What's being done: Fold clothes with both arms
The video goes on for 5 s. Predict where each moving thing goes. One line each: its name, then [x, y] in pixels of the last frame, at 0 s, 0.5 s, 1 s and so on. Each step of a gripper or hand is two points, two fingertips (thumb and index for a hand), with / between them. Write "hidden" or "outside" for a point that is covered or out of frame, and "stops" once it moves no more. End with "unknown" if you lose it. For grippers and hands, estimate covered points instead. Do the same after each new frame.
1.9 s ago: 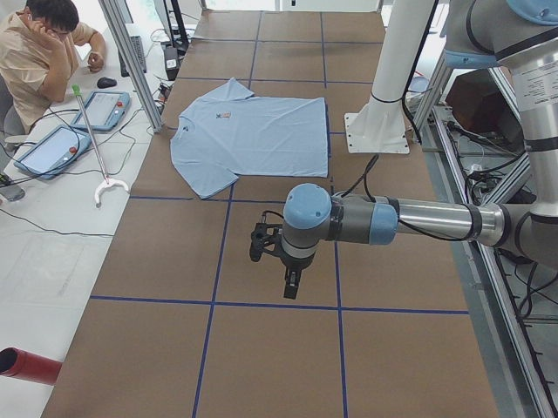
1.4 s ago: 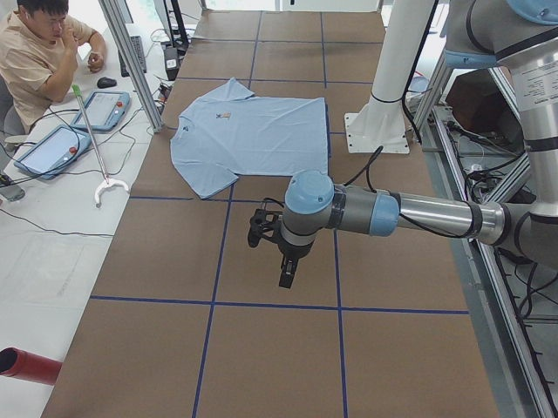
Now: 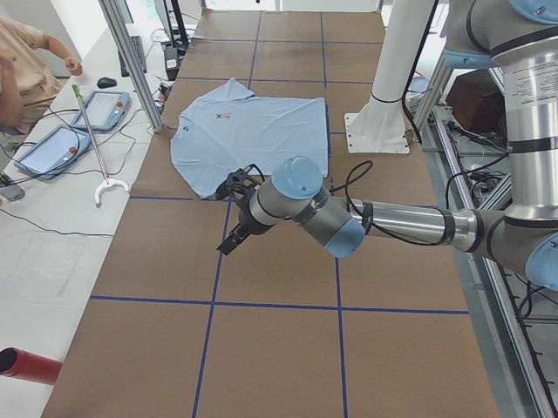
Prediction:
human hand on the left: [8, 57]/[14, 57] [43, 87]/[49, 89] [44, 88]/[51, 90] outside outside outside outside outside [41, 87]/[48, 88] [22, 80]/[31, 83] outside
human hand on the right: [69, 69]/[75, 74] [43, 83]/[49, 89] [41, 85]/[48, 93] outside outside outside outside outside [47, 86]/[52, 93] [51, 84]/[58, 90] outside
robot's left gripper: [224, 249]/[246, 227] [223, 246]/[245, 224] [223, 246]/[245, 224] [223, 246]/[245, 224] [223, 246]/[245, 224] [223, 246]/[245, 224] [223, 245]/[245, 224] [223, 245]/[245, 224] [222, 245]/[245, 224] [204, 229]/[226, 208] [172, 210]/[194, 191]
robot's right gripper: [258, 5]/[257, 0] [241, 33]/[242, 28] [231, 70]/[233, 64] [232, 80]/[233, 75] [233, 81]/[233, 78] [231, 80]/[231, 80] [223, 84]/[223, 84] [223, 102]/[223, 102] [220, 107]/[222, 103] [209, 86]/[213, 77] [204, 50]/[206, 41]

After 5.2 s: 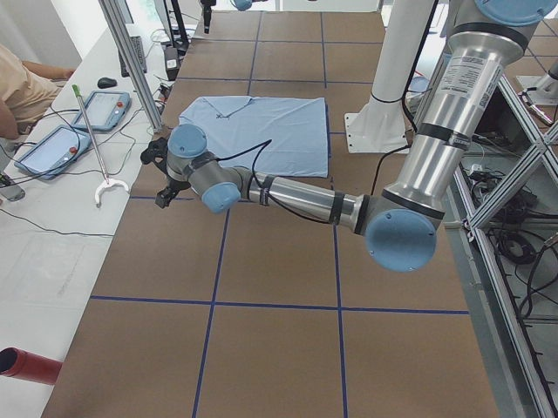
robot's left gripper: [166, 203]/[186, 184] [172, 192]/[182, 176] [182, 194]/[188, 182] [195, 197]/[200, 187] [199, 199]/[203, 190] [200, 199]/[203, 192] [201, 189]/[201, 189] [207, 164]/[208, 163] [217, 147]/[217, 147] [217, 147]/[217, 145] [218, 140]/[222, 129]
robot's right gripper: [208, 34]/[208, 26] [216, 18]/[215, 11] [220, 18]/[219, 11] [223, 19]/[221, 12] [223, 19]/[222, 12] [223, 19]/[222, 13] [223, 20]/[222, 13] [223, 20]/[222, 14] [223, 21]/[222, 14] [224, 24]/[222, 17] [229, 33]/[229, 27]

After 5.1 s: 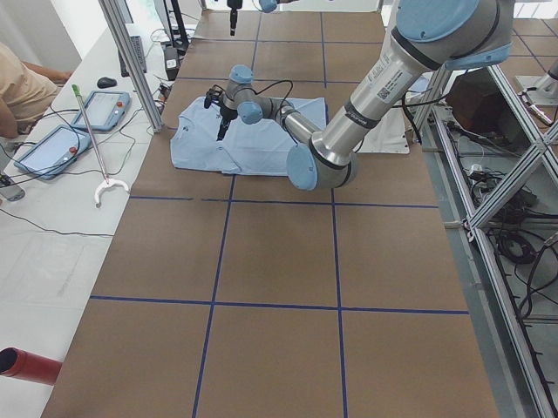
robot's left gripper: [220, 140]/[225, 127] [237, 140]/[243, 124] [269, 147]/[275, 129] [301, 165]/[303, 148] [314, 177]/[315, 164] [318, 180]/[319, 169] [322, 179]/[323, 169] [323, 176]/[324, 171] [323, 169]/[323, 169] [323, 162]/[323, 162] [319, 161]/[319, 161]
robot's right gripper: [232, 37]/[232, 30] [261, 56]/[264, 49] [297, 72]/[303, 67] [309, 79]/[315, 74] [309, 79]/[315, 74] [309, 79]/[315, 74] [309, 79]/[315, 74] [309, 79]/[315, 74] [309, 80]/[316, 76] [316, 88]/[322, 83] [321, 96]/[326, 91]

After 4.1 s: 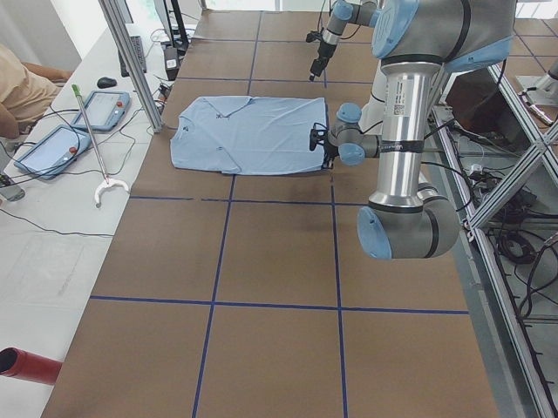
light blue T-shirt: [251, 136] [251, 135] [250, 135] [250, 135] [250, 135] [256, 133] [265, 129] [274, 125] [269, 126] [261, 127] [253, 129]
human hand on the left: outside outside outside outside outside outside outside [49, 110]/[56, 112] [46, 112]/[52, 113] [42, 114]/[48, 115] [38, 116]/[44, 116]
robot's left gripper: [323, 168]/[323, 167] [322, 162]/[322, 161] [319, 161]/[319, 161] [318, 161]/[318, 161] [318, 161]/[318, 161] [318, 161]/[318, 161] [322, 157]/[322, 157] [348, 133]/[348, 133] [327, 117]/[327, 117] [274, 120]/[274, 120] [242, 133]/[242, 133]
robot's right gripper: [311, 81]/[318, 77] [317, 90]/[324, 85] [322, 98]/[327, 93] [323, 103]/[327, 100] [323, 103]/[326, 100] [321, 98]/[321, 98] [325, 90]/[325, 90] [341, 66]/[341, 66] [321, 59]/[321, 59] [290, 54]/[290, 54] [268, 62]/[268, 61]

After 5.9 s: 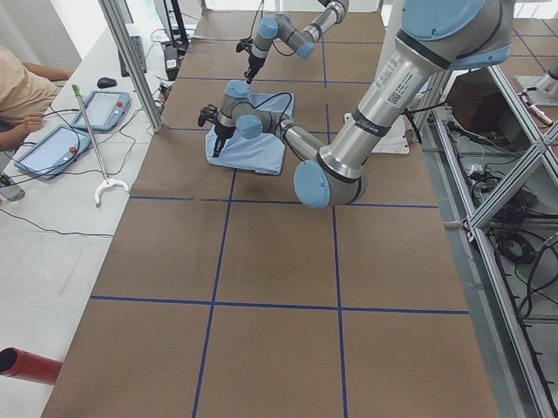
light blue T-shirt: [250, 132] [249, 133] [249, 133] [249, 133] [249, 133] [249, 133] [249, 133] [249, 133] [248, 135] [242, 140] [236, 145]
robot's left gripper: [216, 156]/[216, 156] [216, 159]/[216, 159] [217, 160]/[217, 159] [213, 161]/[219, 149] [224, 163]/[233, 148] [262, 171]/[269, 155] [272, 173]/[275, 164] [273, 175]/[275, 166] [274, 172]/[275, 170] [274, 170]/[274, 170] [228, 186]/[228, 185]
robot's right gripper: [249, 84]/[249, 84] [248, 86]/[248, 86] [247, 86]/[247, 86] [240, 84]/[245, 78] [235, 76]/[242, 66] stops

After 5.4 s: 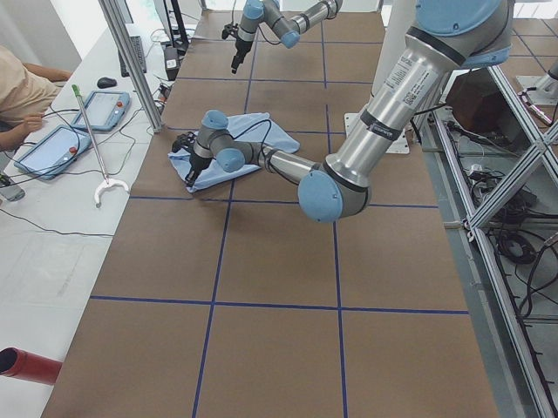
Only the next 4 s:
light blue T-shirt: [231, 149] [220, 155] stops
robot's left gripper: [189, 186]/[189, 186] [168, 189]/[168, 189] [163, 190]/[171, 183] [165, 187]/[179, 174] stops
robot's right gripper: [234, 74]/[241, 65] [234, 74]/[241, 65] [235, 83]/[243, 75] [237, 101]/[246, 94] [242, 116]/[249, 109] [250, 124]/[256, 118] [253, 127]/[258, 121] [255, 125]/[256, 124] [259, 116]/[259, 116]

